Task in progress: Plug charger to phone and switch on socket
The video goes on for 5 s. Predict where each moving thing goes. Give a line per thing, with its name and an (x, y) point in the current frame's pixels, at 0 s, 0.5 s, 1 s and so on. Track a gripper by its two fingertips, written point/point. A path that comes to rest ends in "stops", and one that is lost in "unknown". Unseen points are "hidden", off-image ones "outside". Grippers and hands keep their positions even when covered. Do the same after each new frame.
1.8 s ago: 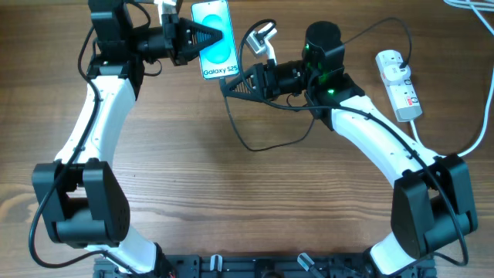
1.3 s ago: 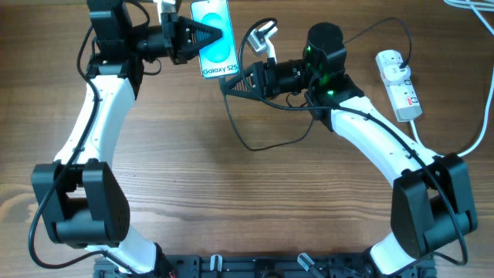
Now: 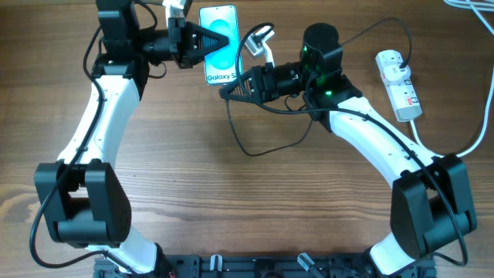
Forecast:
turquoise Galaxy phone: (221, 45) (220, 46) (227, 51) (231, 77) (236, 106) (241, 113) (245, 114) (249, 115) (249, 115) (253, 114) (256, 114)
black charger cable: (315, 109) (315, 110) (317, 110) (320, 115) (323, 118) (329, 118) (333, 117) (337, 117) stops
robot's left gripper: (227, 43)/(227, 42) (226, 45)/(226, 44) (234, 50)/(234, 50) (227, 87)/(227, 87) (238, 104)/(239, 104) (239, 111)/(241, 111) (235, 113)/(243, 111) (227, 108)/(227, 108) (217, 113)/(217, 113) (236, 110)/(238, 110) (239, 111)/(240, 111)
robot's right gripper: (222, 93)/(222, 93) (221, 93)/(221, 93) (229, 70)/(235, 75) (260, 77)/(277, 87) (289, 91)/(319, 102) (297, 89)/(329, 100) stops

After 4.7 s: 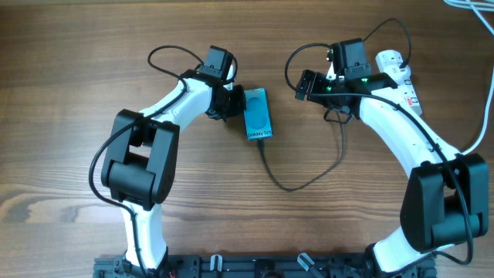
robot's left gripper: (241, 110)/(241, 110) (232, 111)/(234, 111) (191, 111)/(216, 93) stops
robot's right gripper: (298, 88)/(330, 98) (297, 86)/(328, 97) (298, 100)/(301, 101) (368, 75)/(403, 94) (408, 87)/(441, 108) (416, 96)/(448, 116) (418, 84)/(451, 102) (412, 88)/(444, 105) (418, 80)/(448, 100) (416, 78)/(444, 100) (413, 82)/(440, 103)

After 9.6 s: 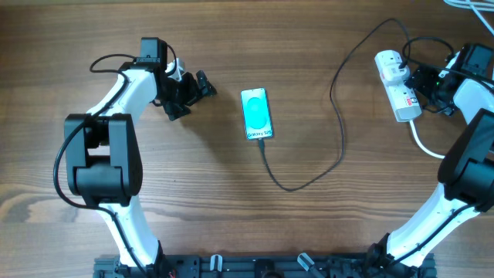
robot's left gripper: (191, 111)/(216, 93) (191, 111)/(216, 93) (191, 111)/(216, 93) (191, 111)/(216, 93) (191, 111)/(216, 93) (191, 111)/(216, 93) (191, 111)/(216, 93) (191, 110)/(216, 93) (163, 73)/(198, 65) (168, 93)/(201, 90) (171, 146)/(203, 146)
robot's right gripper: (408, 82)/(436, 101) (407, 82)/(434, 102) (403, 83)/(430, 103) (405, 86)/(432, 106) (394, 88)/(421, 104) (397, 82)/(425, 98) stops

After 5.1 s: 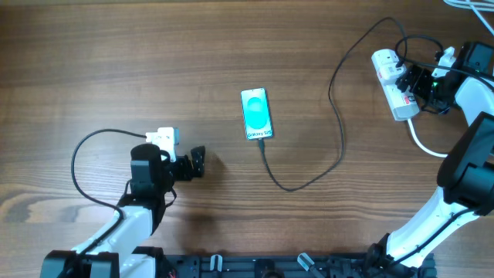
robot's left gripper: (171, 150)/(203, 149) (171, 158)/(203, 159) (166, 173)/(199, 173) (154, 159)/(190, 160) (135, 147)/(177, 149) stops
robot's right gripper: (397, 82)/(425, 97) (397, 82)/(425, 97) (397, 82)/(425, 97) (397, 82)/(426, 97) (397, 82)/(426, 97) (397, 82)/(426, 97) (397, 82)/(426, 97) (403, 73)/(433, 88) (443, 29)/(484, 43) (425, 47)/(470, 58) (351, 125)/(387, 128)

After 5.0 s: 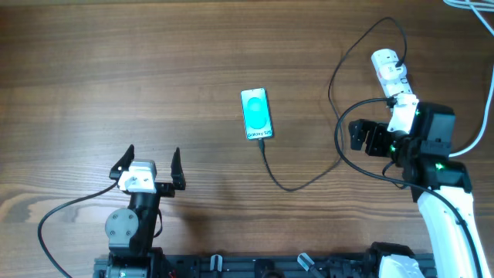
robot's right gripper: (351, 125)/(387, 128) (350, 127)/(386, 130) (350, 126)/(386, 125) (346, 142)/(381, 141) (344, 149)/(380, 148) (346, 154)/(382, 152) (353, 146)/(393, 142) (355, 144)/(397, 139) stops

